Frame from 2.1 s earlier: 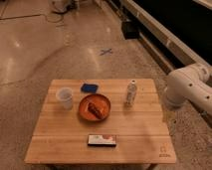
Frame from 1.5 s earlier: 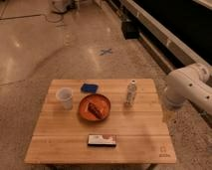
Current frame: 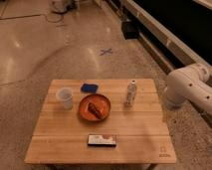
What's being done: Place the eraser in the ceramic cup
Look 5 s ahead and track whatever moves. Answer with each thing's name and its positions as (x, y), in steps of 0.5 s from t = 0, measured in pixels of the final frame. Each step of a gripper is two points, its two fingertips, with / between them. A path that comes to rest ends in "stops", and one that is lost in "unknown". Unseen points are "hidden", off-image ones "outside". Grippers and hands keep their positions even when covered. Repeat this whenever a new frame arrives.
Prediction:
black and white eraser: (102, 140) (102, 140) (102, 140) (102, 140) (102, 140) (102, 140) (102, 140) (102, 140) (103, 140) (102, 138) (97, 133)
robot's right gripper: (163, 121)/(158, 101) (163, 121)/(158, 101) (154, 129)/(148, 109) (130, 147)/(122, 126) (113, 149)/(105, 129) (103, 147)/(96, 128) (97, 147)/(91, 129) (96, 148)/(91, 131) (94, 141)/(92, 136) (95, 136)/(94, 135) (88, 130)/(88, 129)

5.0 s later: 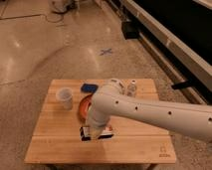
black and white eraser: (97, 133) (90, 131) (87, 127) (83, 115) (76, 103) (69, 93) (60, 88) (55, 86) (54, 86) (59, 89) (65, 93)
robot's right gripper: (88, 130)/(88, 129) (82, 128)/(82, 127) (81, 127)/(81, 125) (75, 112)/(74, 110) (70, 101)/(69, 100) (61, 90)/(61, 89) (52, 84)/(51, 83) (46, 83)/(45, 81) (48, 90)/(45, 76) (52, 95)/(48, 75) (54, 96)/(50, 75)

